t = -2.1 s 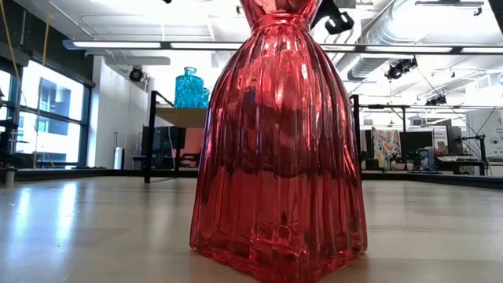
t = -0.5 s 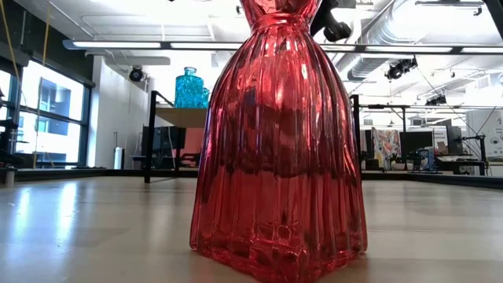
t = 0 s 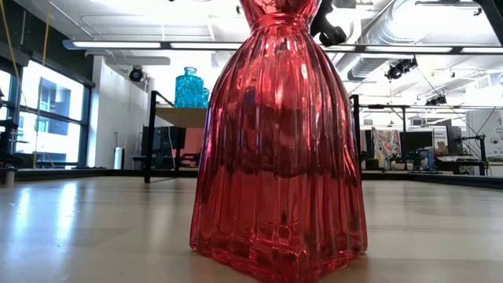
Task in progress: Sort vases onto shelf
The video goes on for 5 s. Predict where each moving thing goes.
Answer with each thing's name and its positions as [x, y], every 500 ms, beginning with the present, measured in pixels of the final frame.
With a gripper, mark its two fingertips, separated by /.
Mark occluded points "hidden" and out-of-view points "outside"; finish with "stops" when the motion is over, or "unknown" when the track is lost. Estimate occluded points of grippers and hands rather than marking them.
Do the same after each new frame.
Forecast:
robot's right gripper: [297, 45]/[298, 46] [296, 47]/[297, 47] [296, 49]/[297, 49] [294, 47]/[296, 49] [294, 47]/[296, 49] [297, 49]/[299, 51] [294, 52]/[296, 53] [294, 52]/[296, 53] [291, 51]/[293, 53] [288, 51]/[290, 53] [285, 50]/[288, 52]

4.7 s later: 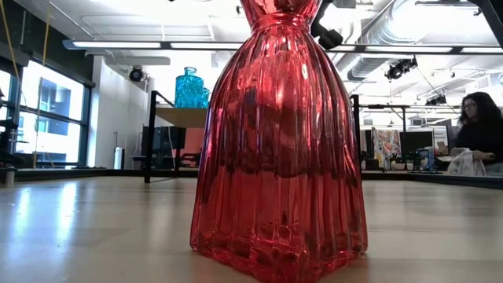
robot's right gripper: [287, 51]/[289, 52] [285, 50]/[290, 55] [279, 52]/[285, 57] [279, 53]/[285, 58] [280, 46]/[286, 51] [294, 14]/[300, 20] outside outside/[324, 7] outside/[310, 4] outside outside

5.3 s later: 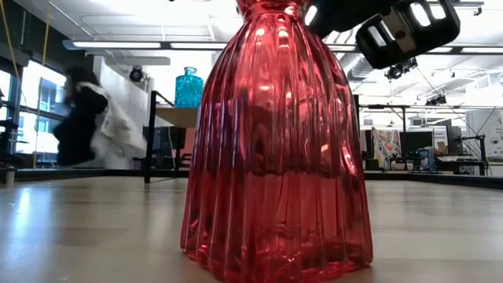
red ribbed glass vase: [277, 135] [280, 134] [332, 93] [316, 42] [309, 28] [312, 41] [318, 56] [323, 70] [321, 78] [321, 80] [322, 82]
robot's right gripper: outside/[324, 29] [314, 13]/[317, 16] [349, 4]/[350, 5] outside outside [315, 19]/[315, 19] [339, 35]/[339, 35] [331, 50]/[331, 50] [327, 56]/[327, 56] [327, 58]/[327, 58] [325, 61]/[325, 61]

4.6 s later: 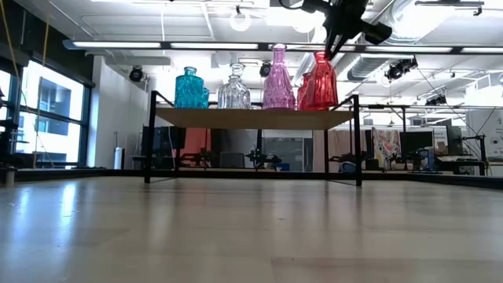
robot's right gripper: [327, 58]/[327, 58] [325, 61]/[325, 61] [325, 62]/[327, 63] [324, 65]/[326, 66] [323, 65]/[325, 66] [322, 65]/[327, 67] [332, 48]/[341, 53] [398, 8]/[408, 14] outside outside outside

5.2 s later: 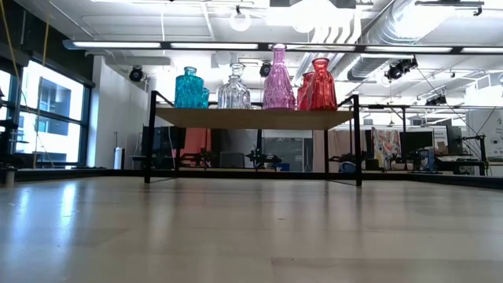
teal patterned tapered glass vase: hidden hidden hidden hidden [459, 117] [334, 122] [294, 128] [262, 127] [228, 125] [193, 123] [194, 132]
robot's right gripper: outside outside outside outside [471, 52]/[471, 52] [346, 75]/[346, 75] [292, 76]/[292, 76] [264, 82]/[264, 82] [237, 78]/[237, 78] [206, 75]/[206, 75] [202, 83]/[202, 83]

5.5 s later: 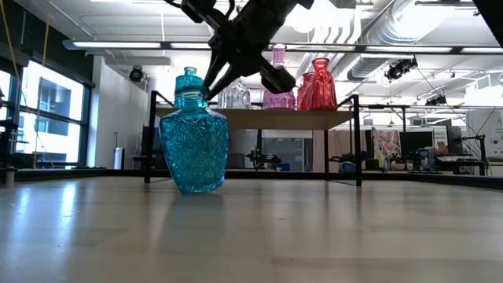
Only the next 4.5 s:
robot's left gripper: [174, 1]/outside [174, 1]/outside [174, 1]/outside [174, 1]/outside [174, 1]/outside [174, 1]/outside [174, 1]/outside [174, 1]/outside outside [188, 22]/[188, 16]
robot's right gripper: [206, 93]/[206, 93] [209, 97]/[215, 101] [222, 76]/[230, 83] [263, 30]/[265, 34] [335, 48]/[335, 49] [373, 78]/[373, 78] [381, 109]/[381, 109] [384, 116]/[384, 117] stops

